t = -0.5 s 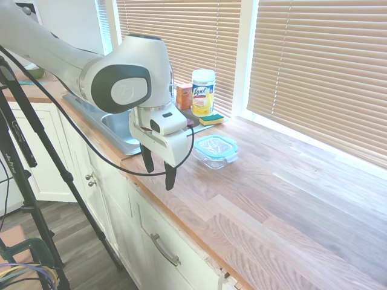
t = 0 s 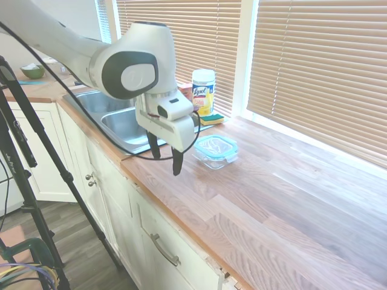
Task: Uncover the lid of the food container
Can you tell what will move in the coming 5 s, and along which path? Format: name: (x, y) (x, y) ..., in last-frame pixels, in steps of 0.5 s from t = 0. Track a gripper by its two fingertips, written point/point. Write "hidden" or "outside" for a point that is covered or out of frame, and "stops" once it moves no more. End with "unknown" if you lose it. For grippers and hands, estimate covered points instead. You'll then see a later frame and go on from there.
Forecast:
clear lid with blue rim: (215, 147) (215, 147) (215, 147) (215, 147) (215, 147) (215, 147) (215, 146) (216, 145) (217, 145) (220, 143) (230, 136)
gripper: (176, 172)/(159, 158) (192, 133)/(174, 128) (193, 126)/(177, 129) (193, 132)/(179, 140) (202, 131)/(191, 142) (202, 136)/(191, 147) (205, 135)/(197, 143) (203, 138)/(200, 141) (201, 139)/(201, 139) (208, 133)/(208, 133) (225, 120)/(225, 120)

